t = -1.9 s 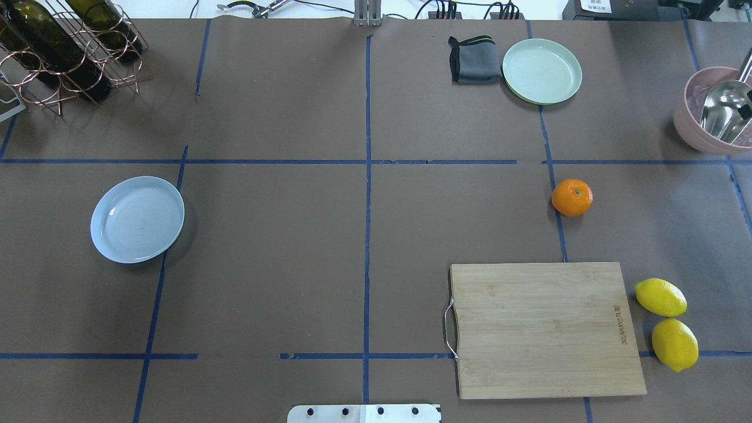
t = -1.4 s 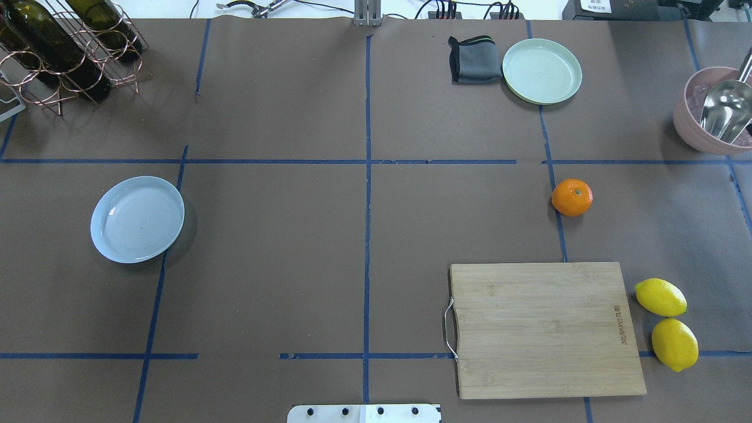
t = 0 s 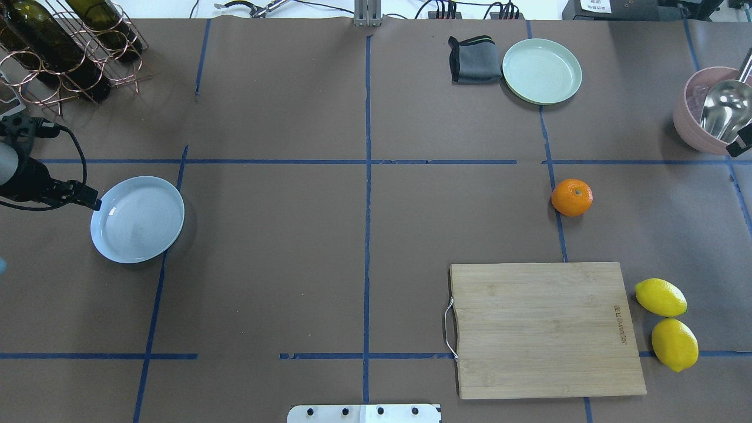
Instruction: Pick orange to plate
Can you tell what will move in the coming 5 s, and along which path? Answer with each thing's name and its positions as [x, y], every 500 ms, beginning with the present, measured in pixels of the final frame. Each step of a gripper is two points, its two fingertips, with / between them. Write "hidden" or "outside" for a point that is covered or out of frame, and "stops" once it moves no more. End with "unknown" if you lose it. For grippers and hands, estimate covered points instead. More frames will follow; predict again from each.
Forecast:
light blue plate: [137, 220] [137, 220] [155, 217] [224, 207] [314, 209] [369, 227] stops
robot's left gripper: [61, 203]/[99, 206] [85, 208]/[117, 211] [108, 211]/[113, 211] [168, 196]/[169, 195] [297, 218]/[298, 218] [325, 233]/[327, 233] [320, 224]/[345, 217] [313, 221]/[351, 209] stops
robot's right gripper: [732, 152]/outside [732, 154]/outside [733, 155]/outside [732, 154]/outside [729, 153]/outside [726, 153]/outside [682, 164]/[720, 158] [598, 186]/[641, 186] [566, 204]/[610, 203] [559, 200]/[602, 198] [553, 196]/[595, 194]

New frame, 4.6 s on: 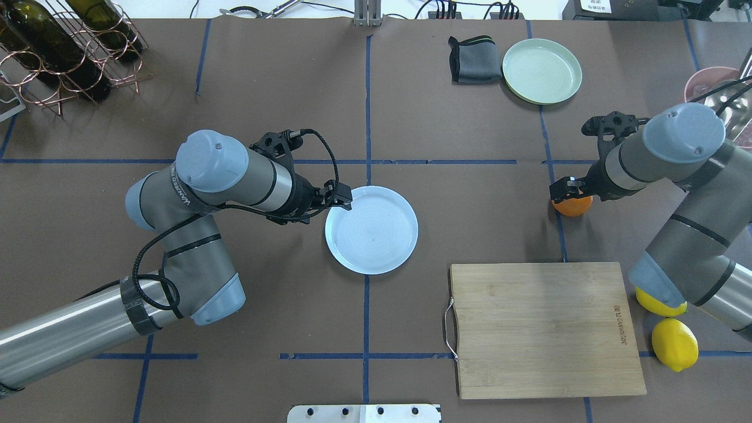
orange: [572, 197] [569, 197] [566, 196] [551, 194] [465, 199] [395, 218] [376, 223] stops
robot's left gripper: [310, 219]/[348, 206] [310, 218]/[348, 206] [310, 218]/[348, 206] [308, 217]/[346, 205] [287, 217]/[325, 204] [260, 212]/[297, 198] [225, 204]/[262, 190] [203, 202]/[240, 192] [116, 183]/[154, 189] outside outside
robot's right gripper: [557, 198]/[600, 196] [554, 197]/[596, 194] [554, 199]/[593, 197] [537, 193]/[571, 192] [416, 201]/[451, 207] [369, 218]/[404, 224] [360, 221]/[396, 227] [388, 197]/[431, 207] [529, 130]/[572, 139] [697, 101]/[743, 92] outside

